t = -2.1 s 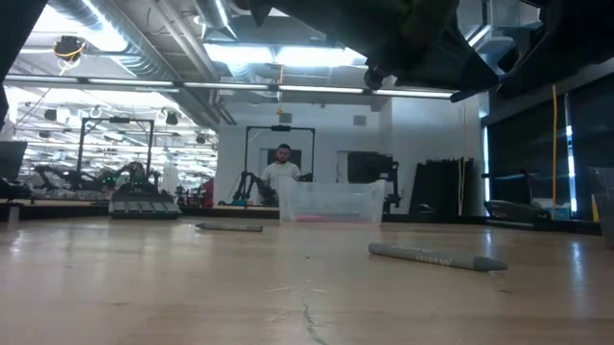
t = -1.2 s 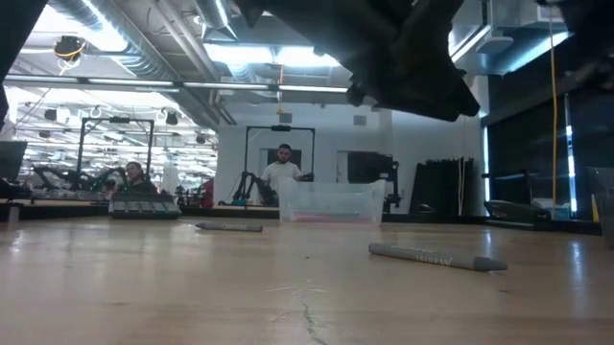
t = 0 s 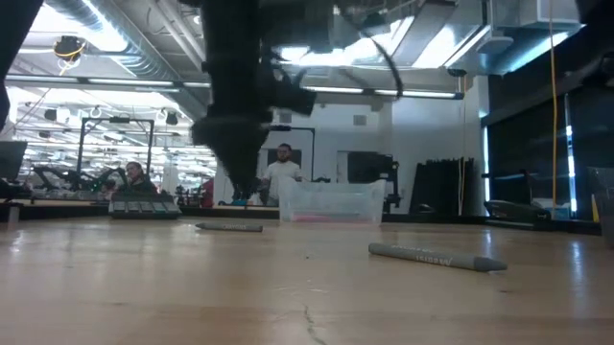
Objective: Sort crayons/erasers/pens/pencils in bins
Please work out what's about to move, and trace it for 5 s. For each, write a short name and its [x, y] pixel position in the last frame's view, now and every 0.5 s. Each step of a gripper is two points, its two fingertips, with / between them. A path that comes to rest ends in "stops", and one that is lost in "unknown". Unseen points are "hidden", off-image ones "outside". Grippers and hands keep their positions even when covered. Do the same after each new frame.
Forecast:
gray crayon: [229, 227] [229, 227] [229, 227] [264, 209] [370, 122] [430, 46] [438, 31] [443, 23] [445, 26] [451, 24] hidden
robot's left gripper: [254, 186]/[251, 194] [235, 229]/[231, 235] [230, 242]/[229, 242] [270, 213]/[270, 214] [385, 120]/[386, 119] [441, 30]/[442, 28] [448, 10]/[450, 8] [451, 3]/[453, 0] [450, 7]/[451, 5] [441, 26]/[448, 14] [438, 37]/[447, 22]
robot's right gripper: outside outside outside [526, 72]/[507, 84] [471, 42]/[460, 67] outside/[460, 17] outside outside outside outside [487, 15]/[479, 24]

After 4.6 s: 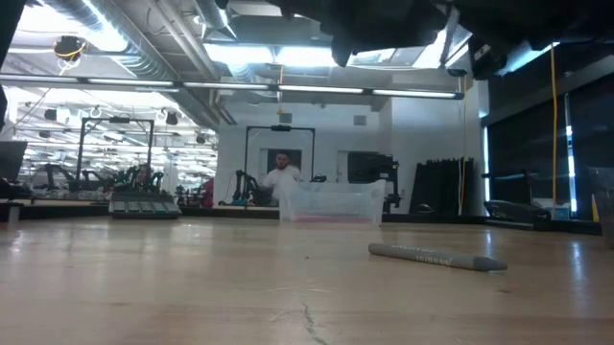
gray crayon: [437, 257] [437, 257] [437, 257] [437, 257] [437, 257] [437, 257] [457, 255] [481, 253] [505, 251] [494, 246] [456, 148]
robot's left gripper: [437, 35]/[445, 22] [442, 51]/[453, 37] [520, 69]/[530, 47] [530, 54]/[547, 22] [470, 173]/[484, 154] [387, 247]/[386, 253] [417, 215]/[420, 222] [455, 220]/[460, 222] [455, 274]/[459, 279] [461, 262]/[463, 263] [455, 148]/[458, 148]
robot's right gripper: outside/[448, 1] [518, 16]/[508, 27] outside outside outside outside outside outside outside outside [549, 54]/[534, 59]

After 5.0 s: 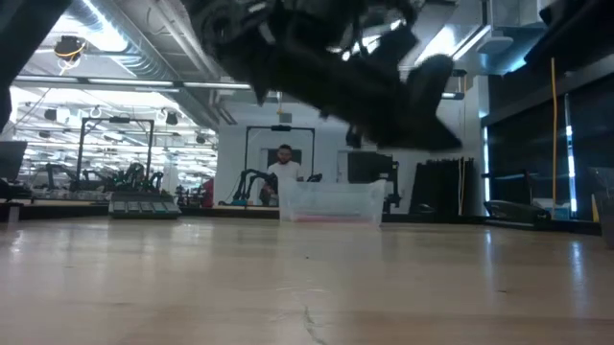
gray crayon: [456, 148] [485, 67] hidden hidden hidden hidden hidden hidden hidden hidden hidden
robot's left gripper: [455, 148]/[458, 148] [473, 64]/[476, 62] [488, 5]/[491, 2] outside outside outside outside [479, 73]/[494, 61] [476, 87]/[491, 76] [478, 78]/[493, 66] [474, 61]/[488, 48]
robot's right gripper: [549, 54]/[534, 59] [537, 58]/[527, 63] [541, 35]/[524, 46] outside/[516, 5] outside outside outside outside outside/[610, 5] outside outside

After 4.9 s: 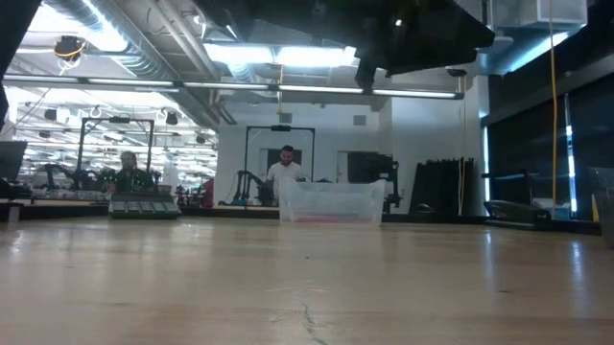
robot's left gripper: [476, 53]/[491, 39] [462, 68]/[473, 52] outside outside outside outside outside outside outside outside outside
robot's right gripper: outside outside outside outside outside [555, 121]/[547, 124] outside outside outside outside outside

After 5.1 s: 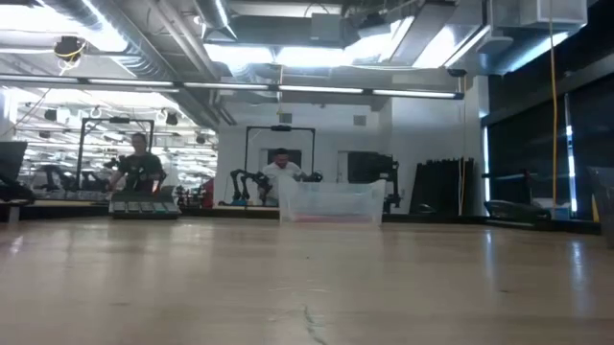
robot's left gripper: outside outside outside outside outside outside outside outside [239, 6]/[239, 6] outside outside
robot's right gripper: outside outside outside outside outside outside [264, 25]/[264, 26] [299, 84]/[299, 84] [233, 114]/[233, 115] [317, 186]/[316, 186] [402, 92]/[402, 93]

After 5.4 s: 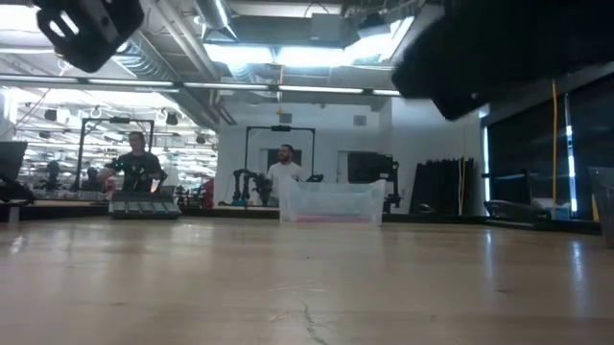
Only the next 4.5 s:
robot's right gripper: [392, 51]/[392, 51] [439, 153]/[439, 153] [482, 269]/[482, 269] outside outside outside outside outside stops

